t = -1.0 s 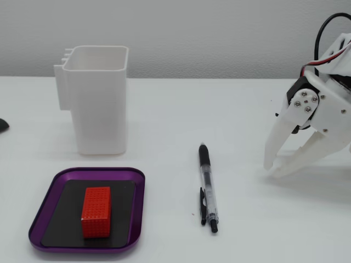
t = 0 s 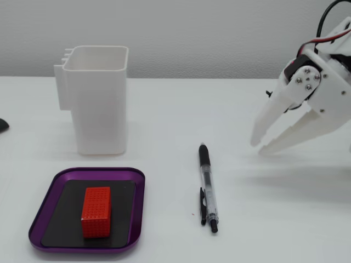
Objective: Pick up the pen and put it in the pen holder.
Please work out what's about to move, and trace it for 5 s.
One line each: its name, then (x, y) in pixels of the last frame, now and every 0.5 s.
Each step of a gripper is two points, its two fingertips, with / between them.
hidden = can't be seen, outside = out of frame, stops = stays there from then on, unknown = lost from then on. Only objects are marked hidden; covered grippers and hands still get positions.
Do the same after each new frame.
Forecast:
black and clear pen: (208, 187) (208, 187) (208, 187) (208, 187) (208, 187) (218, 188) (232, 188) (195, 88) hidden (56, 12) (55, 34)
white robot gripper: (253, 145)/(260, 152) (206, 146)/(242, 152) (180, 152)/(232, 156) (187, 165)/(232, 168) (194, 178)/(232, 181) (207, 186)/(233, 188) (221, 186)/(238, 187) (188, 87)/(201, 95) outside (54, 8)/(57, 20) (54, 31)/(58, 44)

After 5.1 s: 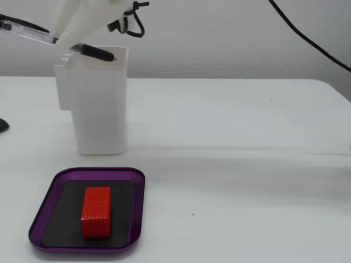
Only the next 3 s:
black and clear pen: (55, 40) (69, 65) (83, 91) (88, 101) stops
white robot gripper: (54, 37)/(58, 49) outside outside outside (245, 83)/(268, 101) (254, 119)/(270, 132) (265, 164)/(272, 172)

